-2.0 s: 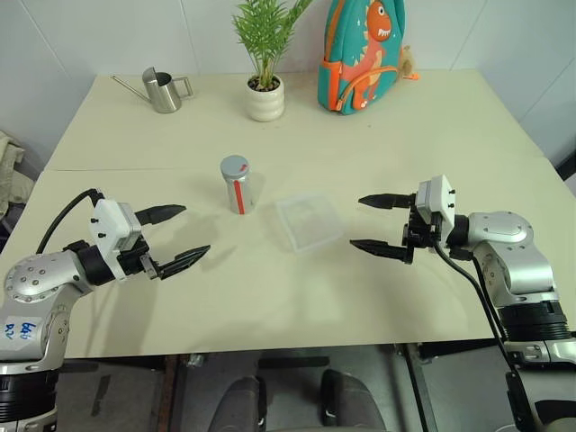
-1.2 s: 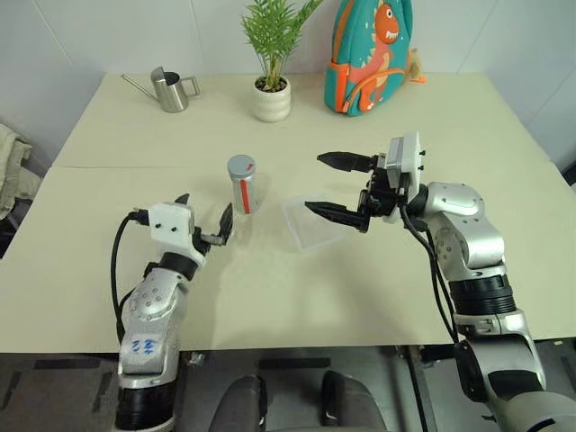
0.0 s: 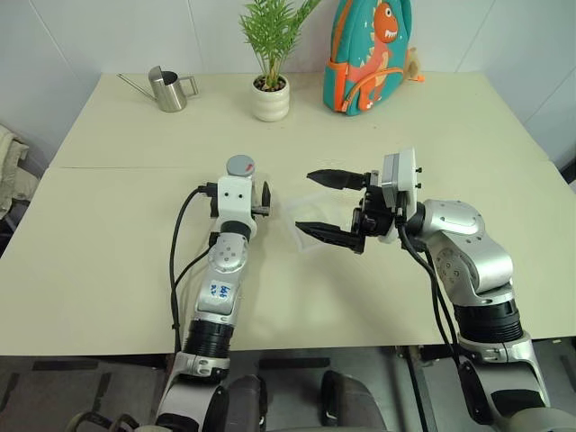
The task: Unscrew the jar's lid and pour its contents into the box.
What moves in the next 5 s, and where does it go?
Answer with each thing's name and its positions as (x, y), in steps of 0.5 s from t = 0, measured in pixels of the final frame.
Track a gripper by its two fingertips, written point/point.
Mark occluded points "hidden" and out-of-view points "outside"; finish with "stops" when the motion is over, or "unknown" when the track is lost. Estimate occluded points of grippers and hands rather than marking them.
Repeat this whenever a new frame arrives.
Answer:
silver jar with red stripe: (244, 187) (244, 187) (241, 193) (238, 201) (234, 209) (243, 210) (246, 210) (252, 228) (240, 218) (242, 211) (247, 211)
gray lid with red arrow: (240, 166) (240, 166) (237, 171) (233, 177) (229, 184) (238, 185) (239, 185) (251, 205) (237, 192) (237, 184) (241, 183)
left gripper: (220, 181)/(265, 181) (221, 175)/(267, 173) (224, 179)/(262, 185) (226, 184)/(254, 199) (229, 189)/(247, 213) (236, 189)/(256, 213) (239, 188)/(261, 213) (255, 204)/(274, 236) (242, 195)/(264, 222) (241, 188)/(264, 215) (246, 187)/(270, 213)
right gripper: (306, 175)/(294, 224) (311, 176)/(297, 223) (289, 171)/(275, 218) (263, 165)/(248, 212) (237, 158)/(221, 206) (237, 160)/(219, 200) (230, 167)/(218, 195) (230, 188)/(239, 228) (238, 159)/(248, 213) (219, 154)/(221, 209) (216, 148)/(216, 200)

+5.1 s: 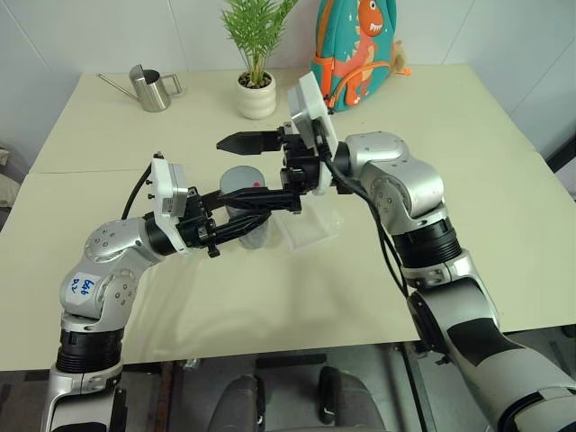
silver jar with red stripe: (248, 212) (248, 211) (250, 212) (253, 215) (253, 217) (253, 222) stops
gray lid with red arrow: (242, 184) (242, 184) (244, 186) (248, 188) (248, 191) (249, 196) stops
left gripper: (248, 187)/(271, 212) (248, 189)/(272, 213) (250, 191)/(275, 216) (253, 193)/(276, 219) (253, 195)/(277, 220) (254, 199)/(277, 225) stops
right gripper: (216, 146)/(217, 198) (237, 138)/(241, 190) (244, 137)/(249, 189) (223, 154)/(226, 206) (250, 149)/(252, 200) (261, 141)/(263, 190) (223, 152)/(227, 204) (222, 164)/(226, 216) (237, 167)/(241, 217) (242, 168)/(248, 219) (241, 168)/(248, 219)

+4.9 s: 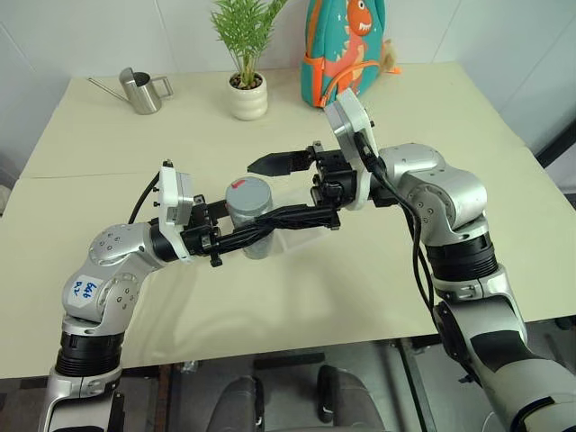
silver jar with red stripe: (253, 221) (255, 221) (255, 221) (256, 222) (256, 224) (250, 222) (244, 220) (241, 213) (241, 203) (255, 168) (294, 150)
gray lid with red arrow: (248, 195) (250, 195) (251, 195) (251, 196) (251, 198) (293, 192) (347, 185) (374, 197) (380, 204) (392, 208) (390, 206)
left gripper: (254, 199)/(276, 225) (255, 199)/(277, 225) (256, 199)/(278, 225) (256, 200)/(279, 226) (256, 202)/(279, 228) (251, 200)/(274, 225) (245, 199)/(268, 224) (242, 192)/(265, 217) (243, 185)/(264, 207) (250, 158)/(271, 180) (293, 140)/(317, 144)
right gripper: (247, 168)/(254, 220) (220, 166)/(226, 219) (227, 167)/(231, 217) (236, 174)/(242, 221) (228, 175)/(233, 223) (279, 176)/(275, 204) (343, 172)/(329, 189) (379, 178)/(361, 194) (398, 167)/(375, 194) (379, 204)/(362, 238) (373, 208)/(354, 239)

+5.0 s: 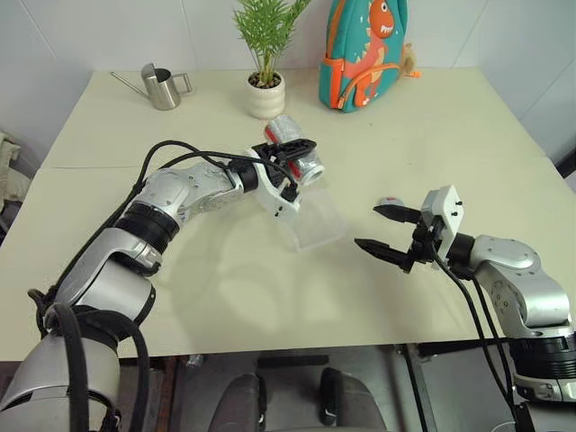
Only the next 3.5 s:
silver jar with red stripe: (294, 150) (300, 153) (274, 152) (157, 149) (93, 212) (97, 225) (99, 226) (90, 230)
gray lid with red arrow: (390, 206) (390, 206) (387, 205) (379, 203) (387, 206) (379, 204) (381, 205) (377, 203)
left gripper: (293, 140)/(317, 144) (305, 150)/(323, 157) (270, 143)/(294, 143) (140, 142)/(173, 146) (75, 197)/(109, 197) (79, 216)/(117, 218) (79, 265)/(121, 279) (166, 221)/(195, 255)
right gripper: (373, 208)/(354, 239) (368, 211)/(348, 239) (366, 211)/(346, 239) (360, 206)/(344, 237) (355, 202)/(339, 234) (352, 203)/(337, 235) (350, 203)/(337, 237) (361, 195)/(349, 230)

